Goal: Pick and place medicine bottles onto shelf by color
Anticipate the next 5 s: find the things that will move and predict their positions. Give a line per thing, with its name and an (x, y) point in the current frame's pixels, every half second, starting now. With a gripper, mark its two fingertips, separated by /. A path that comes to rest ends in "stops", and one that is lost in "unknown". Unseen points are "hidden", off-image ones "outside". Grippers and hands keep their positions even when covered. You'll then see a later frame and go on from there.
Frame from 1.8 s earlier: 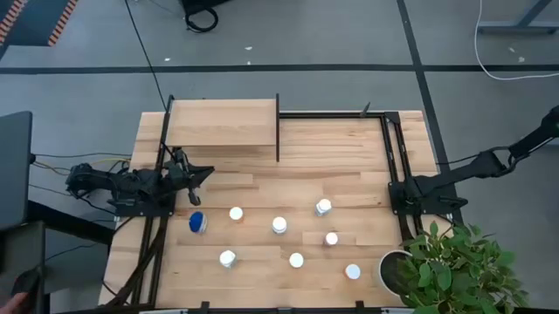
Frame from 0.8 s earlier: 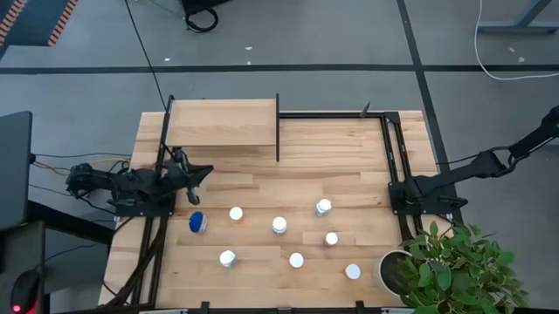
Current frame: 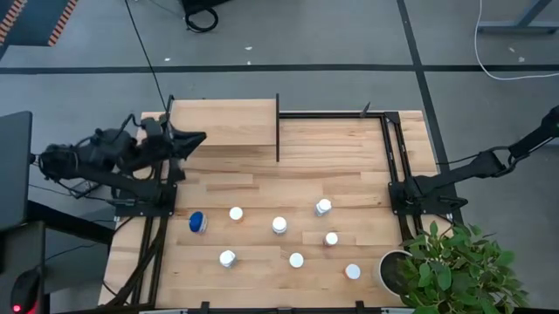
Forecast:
robot's left gripper: (208, 133)/(208, 135) (210, 104)/(210, 106) (219, 100)/(219, 101) (233, 112)/(239, 123) (230, 125)/(239, 141) (229, 142)/(235, 160) stops
robot's right gripper: outside (488, 89)/(487, 88) (398, 142)/(398, 142) (339, 175)/(339, 174) (317, 199)/(323, 190) (316, 222)/(322, 208) (321, 212)/(328, 198) stops

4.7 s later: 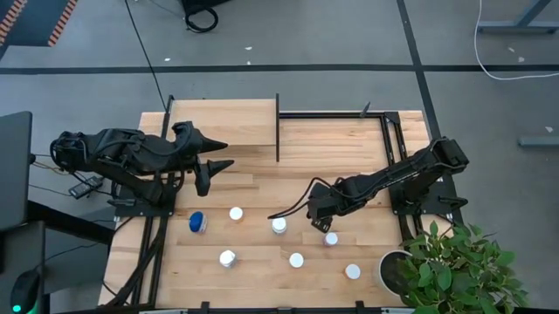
white bottle with light blue label: hidden hidden hidden hidden hidden (288, 167) (277, 146) (267, 116) (260, 123) (260, 115) (260, 110)
robot's left gripper: (228, 145)/(234, 161) (228, 145)/(234, 161) (227, 146)/(233, 162) (227, 148)/(233, 163) (227, 148)/(233, 163) (223, 146)/(228, 160) (220, 146)/(226, 160) (220, 147)/(226, 160) (227, 116)/(236, 131) (245, 112)/(253, 130) (255, 104)/(263, 123)
robot's right gripper: (320, 215)/(328, 202) (321, 212)/(331, 197) (324, 214)/(333, 199) (321, 213)/(330, 201) (324, 214)/(329, 206) (300, 185)/(306, 177) (278, 147)/(283, 137) (269, 116)/(275, 108) (263, 124)/(268, 116) (262, 115)/(267, 108) (262, 110)/(267, 104)

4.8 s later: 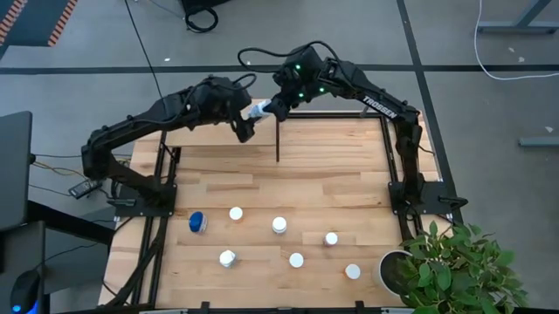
white bottle with light blue label: (259, 111) (260, 110) (261, 109) (261, 105) (262, 93) (268, 93) (260, 95) (260, 96) (263, 100) stops
robot's left gripper: (252, 97)/(261, 117) (260, 102)/(268, 121) (262, 101)/(268, 115) (263, 102)/(267, 111) (261, 91)/(267, 98) (263, 87)/(269, 93) (255, 91)/(262, 97) (260, 93)/(268, 98) (262, 98)/(269, 103) (259, 94)/(270, 102) (252, 91)/(264, 101)
robot's right gripper: (264, 110)/(269, 104) (263, 110)/(268, 104) (267, 106)/(273, 101) (267, 107)/(273, 100) (277, 91)/(285, 84) (297, 79)/(306, 73) (300, 81)/(309, 74) stops

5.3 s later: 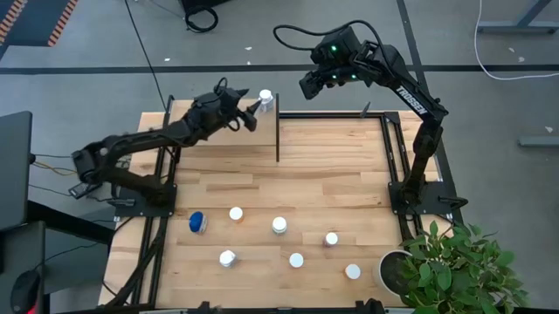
robot's left gripper: (249, 90)/(261, 101) (242, 138)/(248, 152) (238, 180)/(242, 196) (240, 194)/(245, 209) (238, 199)/(241, 216) (237, 203)/(239, 219) (238, 205)/(239, 221) (238, 204)/(240, 220) (237, 206)/(239, 222) (237, 208)/(238, 219) (234, 193)/(236, 205)
robot's right gripper: (301, 84)/(310, 78) (311, 116)/(317, 105) (314, 124)/(318, 112) (315, 160)/(317, 147) (337, 194)/(339, 183) (336, 208)/(334, 196) stops

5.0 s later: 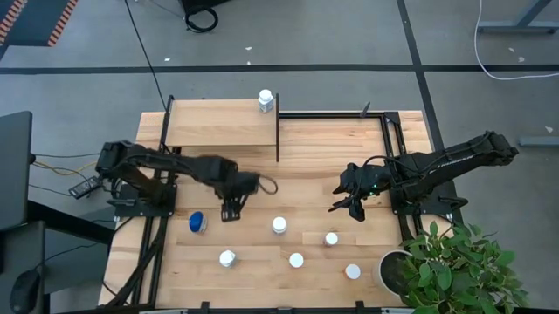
orange bottle with white cap: hidden hidden (231, 109) (238, 99) (240, 101) hidden hidden hidden hidden (239, 102) (239, 102)
robot's left gripper: (234, 193)/(236, 205) (236, 133)/(239, 145) (226, 100)/(231, 111) (233, 91)/(238, 102) (236, 95)/(241, 105) (231, 92)/(237, 102) (234, 95)/(240, 104) (235, 94)/(241, 104) (235, 93)/(241, 102) (232, 93)/(240, 106) (229, 89)/(240, 103)
robot's right gripper: (333, 205)/(333, 194) (332, 202)/(333, 191) (327, 192)/(330, 181) (324, 178)/(328, 168) stops

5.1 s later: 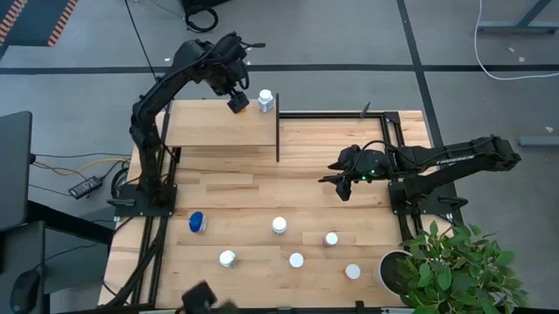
white square medicine bottle: (228, 259) (228, 259) (228, 259) (228, 259) hidden hidden hidden hidden (228, 232) hidden hidden
robot's left gripper: (231, 91)/(241, 105) (249, 142)/(258, 157) (231, 209)/(237, 226) (220, 238)/(228, 255) (218, 249)/(229, 263) (219, 250)/(231, 264) (224, 256)/(234, 270) (227, 256)/(236, 267) (227, 224)/(234, 233) (210, 153)/(218, 160) (210, 101)/(217, 108)
robot's right gripper: (324, 178)/(328, 168) (326, 188)/(329, 178) (330, 196)/(332, 185) (331, 201)/(333, 190) (330, 199)/(333, 189) (329, 198)/(333, 189) (329, 198)/(333, 189) (329, 199)/(332, 189) (329, 199)/(332, 189) (329, 198)/(332, 187) (328, 192)/(333, 183)

